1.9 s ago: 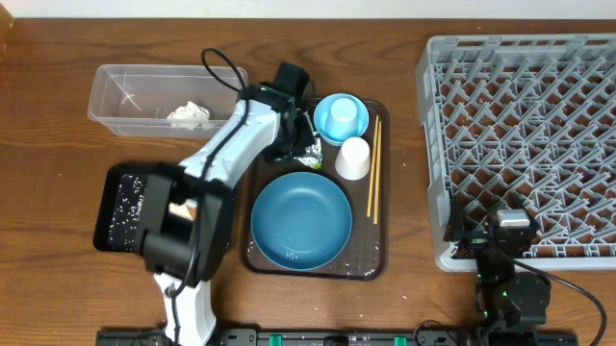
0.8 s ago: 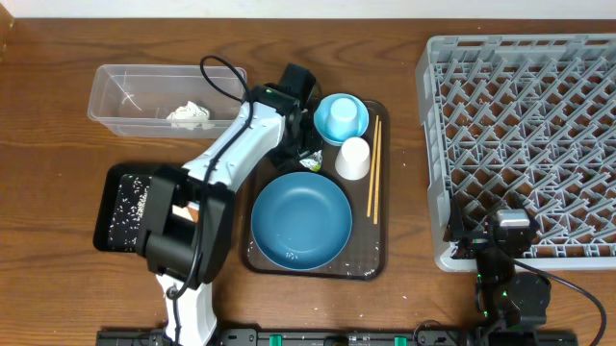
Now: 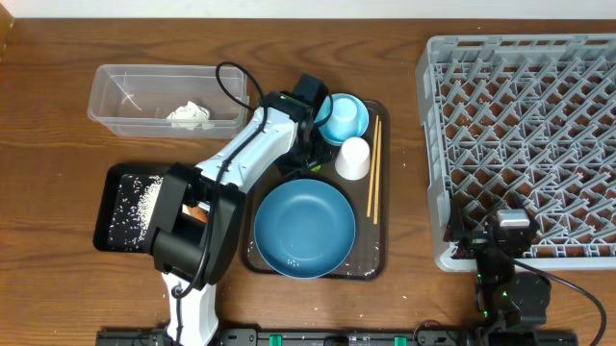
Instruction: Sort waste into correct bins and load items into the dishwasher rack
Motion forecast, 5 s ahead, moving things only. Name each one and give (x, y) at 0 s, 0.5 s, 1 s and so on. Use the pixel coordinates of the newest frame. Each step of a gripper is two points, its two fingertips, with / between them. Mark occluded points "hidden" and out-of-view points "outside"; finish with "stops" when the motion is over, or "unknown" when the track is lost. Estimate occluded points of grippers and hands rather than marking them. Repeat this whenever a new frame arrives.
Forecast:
yellow and silver foil wrapper: (304, 158) (305, 161) (298, 137) (266, 101) (233, 103) (216, 102) stops
robot's left gripper: (299, 174)/(322, 162) (302, 168)/(311, 164) (301, 155)/(302, 154) (246, 96)/(247, 95) (187, 105)/(205, 83) (269, 105)/(293, 91) (274, 122)/(294, 109) (281, 132)/(299, 120) (284, 135)/(302, 124) (292, 133)/(293, 132) (284, 115)/(296, 108)

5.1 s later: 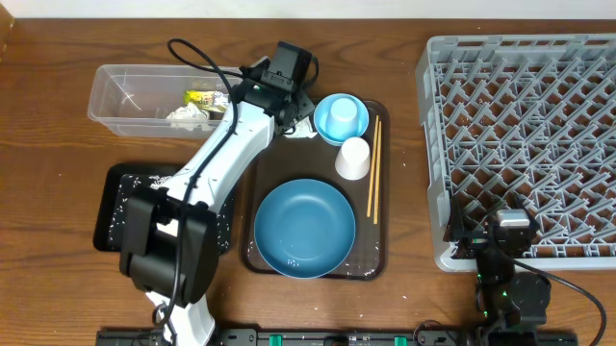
crumpled white napkin: (295, 123) (295, 123) (296, 126) (296, 126) hidden (206, 108) (202, 106) stops
robot's left gripper: (282, 116)/(298, 105) (285, 129)/(302, 118) (285, 134)/(302, 123) (295, 133)/(296, 132) (275, 87)/(276, 87) (194, 92)/(209, 74) (194, 116)/(217, 90) (171, 179)/(199, 149) (167, 217)/(207, 177) (165, 225)/(208, 187) (169, 189)/(222, 174)

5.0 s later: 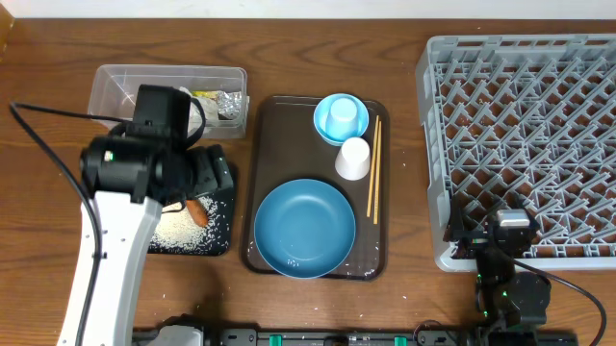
robot's left gripper: (169, 189)/(222, 174) (183, 192)/(234, 196) (173, 199)/(223, 198) (175, 204)/(223, 202) (168, 199)/(218, 196) stops
robot's right gripper: (454, 197)/(509, 195) (454, 197)/(509, 195) (454, 197)/(509, 195) (454, 197)/(509, 195) (454, 197)/(509, 195) (454, 197)/(509, 195) (439, 197)/(487, 186) (444, 209)/(459, 188) (420, 167)/(454, 160) (298, 194)/(340, 170) (289, 267)/(320, 235)

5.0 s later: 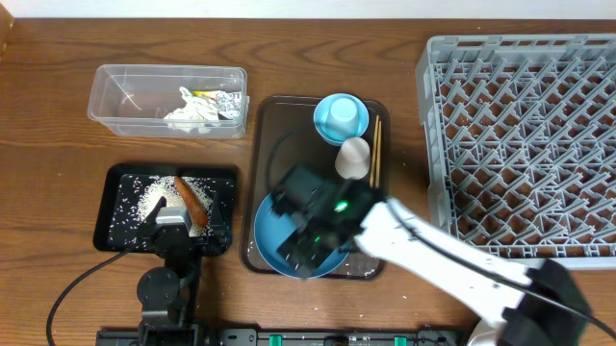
large dark blue plate: (305, 229) (305, 229) (305, 229) (308, 226) (321, 192) (338, 149) (450, 92) (555, 48) (533, 65) (541, 60) (556, 74)
robot's right gripper: (289, 267)/(320, 235) (289, 291)/(306, 265) (288, 277)/(301, 257) (290, 277)/(305, 260) (293, 254)/(293, 254) (301, 200)/(301, 200) (483, 102)/(483, 102) (560, 51)/(560, 51) (541, 66)/(541, 66) (549, 62)/(549, 62) (612, 55)/(613, 54)

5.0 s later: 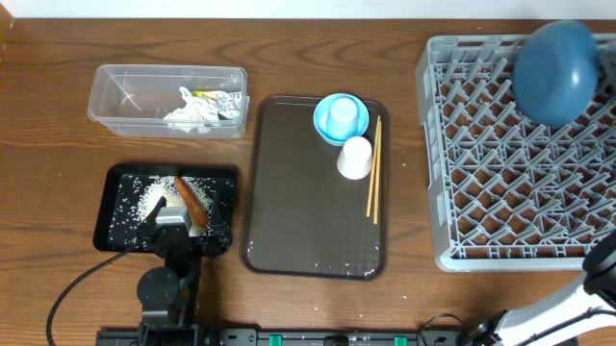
large dark blue plate: (556, 74) (569, 85) (570, 97) stops
pinkish white cup: (355, 158) (355, 158) (355, 158) (355, 158) (355, 158) (355, 158) (355, 158) (355, 158) (355, 156) (414, 150) (555, 139)
robot's right gripper: (612, 55)/(613, 54) outside outside outside (390, 62)/(435, 65) (337, 133)/(380, 121) (341, 154)/(377, 147) (339, 154)/(369, 149) (343, 153)/(368, 149) (388, 109)/(416, 108) (577, 117)/(605, 135)

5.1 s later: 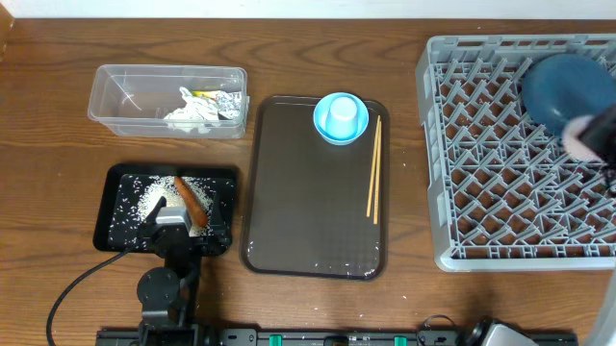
pinkish white cup: (583, 137) (609, 179) (603, 190) (603, 190) (603, 190) (603, 190) (603, 190) hidden hidden hidden (603, 190)
light blue cup: (342, 115) (342, 115) (342, 115) (342, 115) hidden hidden hidden (506, 73) (520, 108) (537, 152) (547, 178)
robot's right gripper: (602, 124)/outside outside (602, 127)/outside (395, 83)/(437, 84) (321, 119)/(361, 116) (324, 111)/(359, 110) (333, 114)/(358, 114) (469, 48)/(500, 60) (583, 129)/(609, 152) (556, 150)/(583, 175) (546, 146)/(580, 176)

